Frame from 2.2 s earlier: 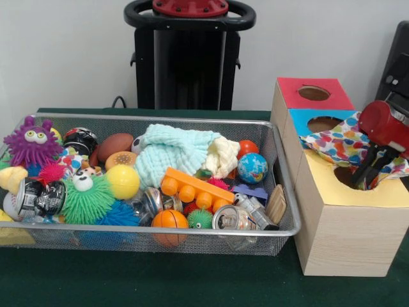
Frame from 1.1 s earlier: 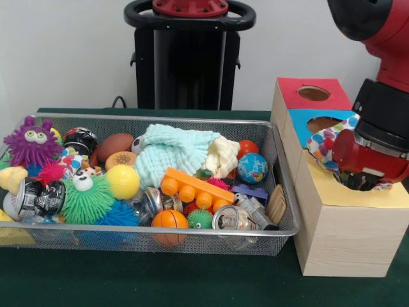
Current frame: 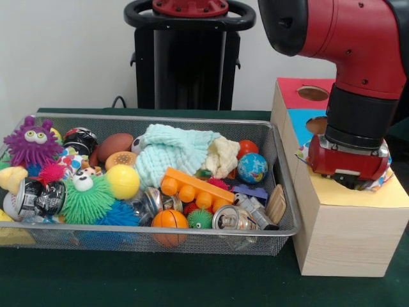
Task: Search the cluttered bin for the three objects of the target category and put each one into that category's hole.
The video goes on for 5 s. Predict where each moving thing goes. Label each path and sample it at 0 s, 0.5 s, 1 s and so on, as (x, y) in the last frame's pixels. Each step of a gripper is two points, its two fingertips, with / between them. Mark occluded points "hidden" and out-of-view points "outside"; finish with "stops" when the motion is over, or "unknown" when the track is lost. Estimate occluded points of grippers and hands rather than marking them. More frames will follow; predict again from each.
polka-dot cloth: (350, 161) (351, 162) (353, 161) (364, 153) (374, 151) (377, 157) (375, 157) stops
gripper: (327, 213)/(327, 213) (329, 213)/(329, 213) (329, 212)/(329, 212) (330, 199)/(330, 199) (338, 171)/(338, 171) (340, 168)/(340, 168) (336, 168)/(336, 168) (334, 168)/(334, 168) (334, 168)/(334, 168) (334, 168)/(334, 168) (341, 168)/(332, 166)

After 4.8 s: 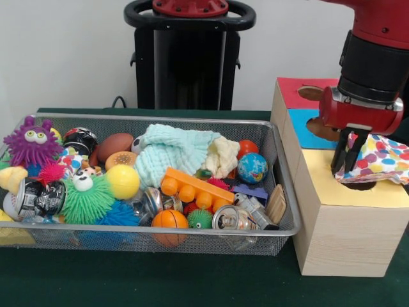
polka-dot cloth: (374, 156) (370, 154) (368, 154) stops
gripper: (335, 168)/(335, 168) (354, 168)/(327, 164) (361, 168)/(333, 164) (353, 166)/(324, 161) (351, 161)/(321, 155) (363, 153)/(332, 147) (381, 168)/(348, 161) (384, 180)/(352, 174) (398, 181)/(366, 175) outside/(388, 177) outside/(403, 176)

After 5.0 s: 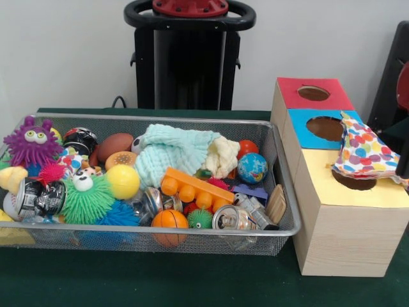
gripper: outside/(403, 176) outside outside outside/(375, 134) (365, 116)/(323, 112) (340, 110)/(297, 104) (341, 117)/(300, 111) (354, 121)/(313, 116) (348, 130)/(308, 125) (340, 133)/(301, 127) (335, 133)/(297, 127)

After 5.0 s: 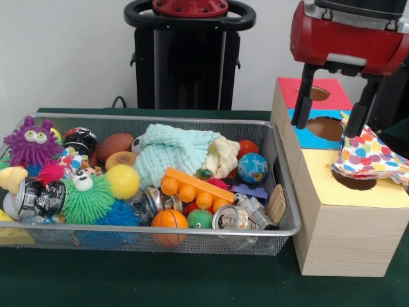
gripper: (335, 133)/(297, 127) (337, 132)/(298, 126) (337, 131)/(299, 124) (338, 128)/(300, 121) (339, 131)/(301, 125) (351, 132)/(313, 125) (355, 138)/(319, 131) (352, 139)/(317, 132) (348, 144)/(312, 137) (347, 156)/(312, 148) (359, 164)/(326, 157)

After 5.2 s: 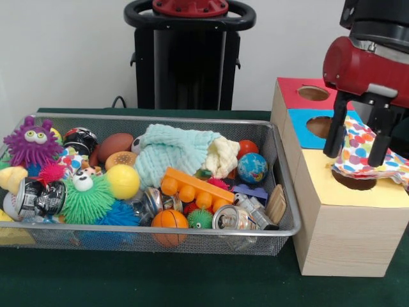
gripper: (362, 161)/(332, 155) (351, 159)/(322, 153) (343, 157)/(313, 151) (335, 148)/(307, 140) (335, 144)/(309, 133) (339, 153)/(316, 143) (348, 166)/(321, 159) (346, 172)/(320, 166) (352, 173)/(327, 168) (367, 166)/(344, 161) (342, 160)/(320, 156)

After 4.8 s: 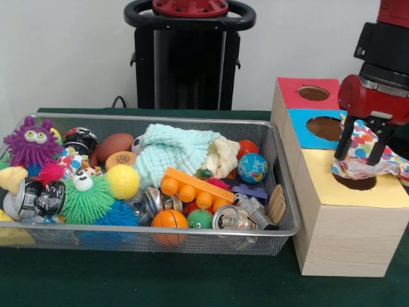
gripper: (360, 162)/(338, 158) (333, 162)/(310, 157) (326, 162)/(302, 157) (334, 167)/(312, 161) (345, 188)/(326, 180) (346, 189)/(326, 181) (345, 186)/(322, 178) (356, 119)/(328, 108) (393, 35)/(361, 21) outside/(378, 43) (393, 93)/(360, 83)

